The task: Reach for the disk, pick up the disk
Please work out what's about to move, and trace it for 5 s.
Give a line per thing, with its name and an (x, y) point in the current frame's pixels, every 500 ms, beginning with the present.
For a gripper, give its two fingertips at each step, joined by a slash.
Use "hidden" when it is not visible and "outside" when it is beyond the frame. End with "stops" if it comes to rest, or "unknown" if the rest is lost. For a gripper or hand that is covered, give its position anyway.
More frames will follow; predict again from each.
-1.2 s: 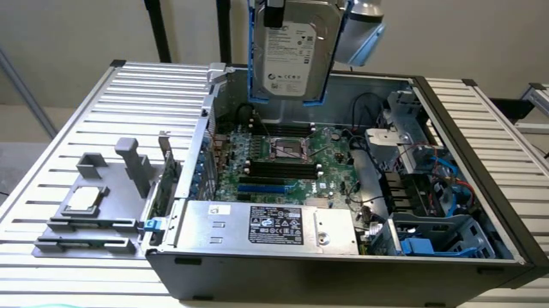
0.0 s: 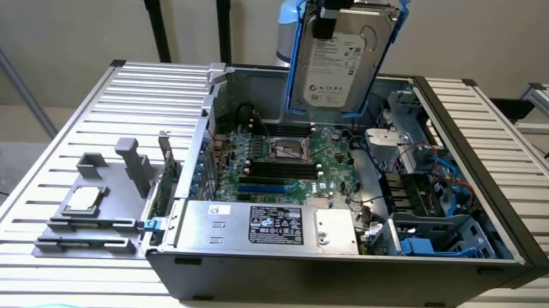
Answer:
hard disk in blue caddy: (340, 62) (356, 68) (372, 74) (388, 80) (404, 89) (421, 98) (437, 107) (454, 117) (471, 128) (488, 138) (509, 148)
robot gripper: (323, 37)/(322, 32) (339, 44)/(337, 38) (355, 51)/(352, 45) (371, 58)/(367, 52) (388, 66)/(384, 60) (406, 76)/(402, 69) (425, 85)/(419, 78) (447, 96)/(441, 89) (470, 107)/(463, 99) (494, 118)/(486, 110) (524, 129)/(515, 120)

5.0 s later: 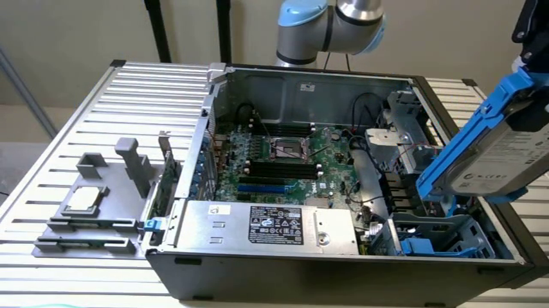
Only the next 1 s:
hard disk in blue caddy: (509, 148) (515, 153) (517, 157)
robot gripper: (524, 129)/(515, 120) (531, 134)/(521, 124) (534, 137)/(524, 127)

